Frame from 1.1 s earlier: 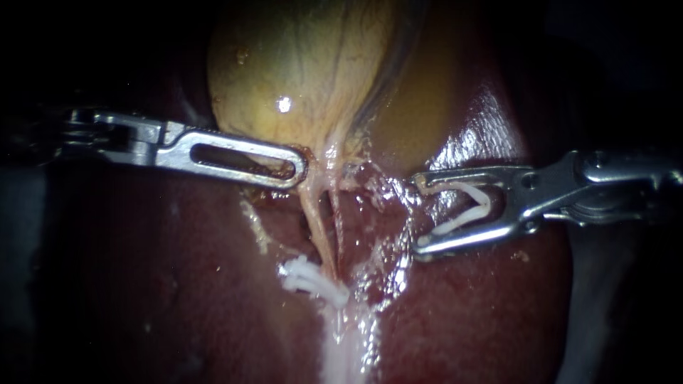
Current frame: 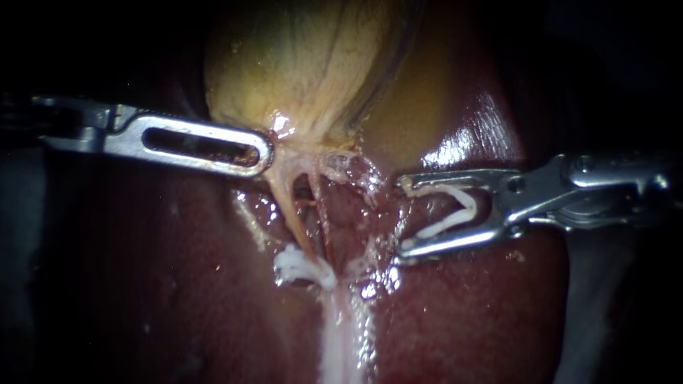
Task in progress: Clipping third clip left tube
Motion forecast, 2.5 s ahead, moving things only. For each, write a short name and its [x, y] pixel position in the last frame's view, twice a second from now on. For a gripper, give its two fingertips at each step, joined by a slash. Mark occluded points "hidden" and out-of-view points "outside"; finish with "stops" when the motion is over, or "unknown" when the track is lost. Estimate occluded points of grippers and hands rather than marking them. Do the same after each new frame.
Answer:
white surgical clip: [441, 211] [384, 216] [338, 222] [306, 229] [284, 230] [277, 226]
right gripper: [398, 181]/[397, 257] [345, 185]/[339, 257] [306, 192]/[293, 261] [281, 199]/[263, 266] [258, 201]/[239, 263] [249, 201]/[232, 255]

